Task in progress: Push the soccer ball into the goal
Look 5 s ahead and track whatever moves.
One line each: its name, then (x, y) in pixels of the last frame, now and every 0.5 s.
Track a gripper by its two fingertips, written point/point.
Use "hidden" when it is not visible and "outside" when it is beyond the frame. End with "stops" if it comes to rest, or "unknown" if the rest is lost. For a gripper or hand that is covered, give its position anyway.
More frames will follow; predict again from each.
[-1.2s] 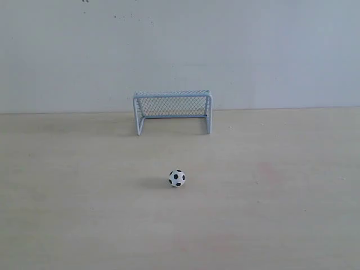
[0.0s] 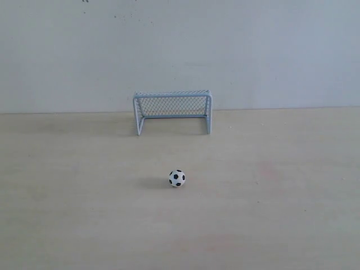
black and white soccer ball: (177, 178) (177, 178) (177, 178) (177, 178) (177, 178) (175, 164) (172, 150) (160, 145) (139, 172) (116, 207) (83, 252)
robot's right gripper: outside outside (229, 135)/(230, 135) (192, 194)/(192, 194) (180, 200)/(180, 200) (176, 204)/(176, 204) (177, 155)/(177, 155) (207, 162)/(207, 162) (214, 196)/(214, 196) (210, 192)/(210, 192) (220, 202)/(220, 202)

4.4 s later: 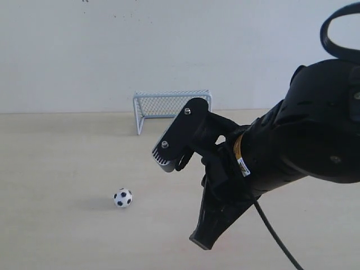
black and white soccer ball: (123, 198) (89, 243) (69, 269) hidden hidden hidden hidden hidden hidden hidden hidden
robot's right gripper: (210, 192)/(210, 192) (212, 194)/(212, 194) (231, 231)/(231, 231) (227, 241)/(227, 241) (302, 199)/(302, 199) outside outside outside outside outside outside

